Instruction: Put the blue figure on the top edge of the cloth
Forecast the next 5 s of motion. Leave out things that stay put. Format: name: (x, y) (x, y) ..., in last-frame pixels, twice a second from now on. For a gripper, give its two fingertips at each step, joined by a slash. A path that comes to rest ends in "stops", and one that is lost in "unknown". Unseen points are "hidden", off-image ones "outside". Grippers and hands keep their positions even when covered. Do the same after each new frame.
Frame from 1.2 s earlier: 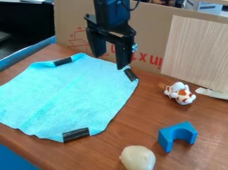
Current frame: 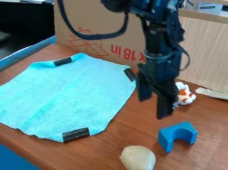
blue arch block: (177, 136) (175, 136) (173, 137) (154, 122) (123, 96) (104, 77) (84, 77) (69, 72) (64, 65) (65, 63) (64, 61)
black robot gripper: (145, 100)/(164, 117) (154, 116)/(167, 129) (164, 133)/(170, 141) (149, 124)/(153, 130) (118, 99)/(123, 104) (101, 80)/(107, 83) (80, 81)/(87, 83) (66, 75)/(73, 78) (61, 67)/(66, 70) (62, 66)/(67, 69) (61, 64)/(65, 67)

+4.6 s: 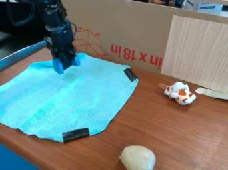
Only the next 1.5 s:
black robot gripper: (63, 66)/(67, 69) (61, 64)/(65, 67) (60, 62)/(65, 66) (59, 61)/(69, 67)

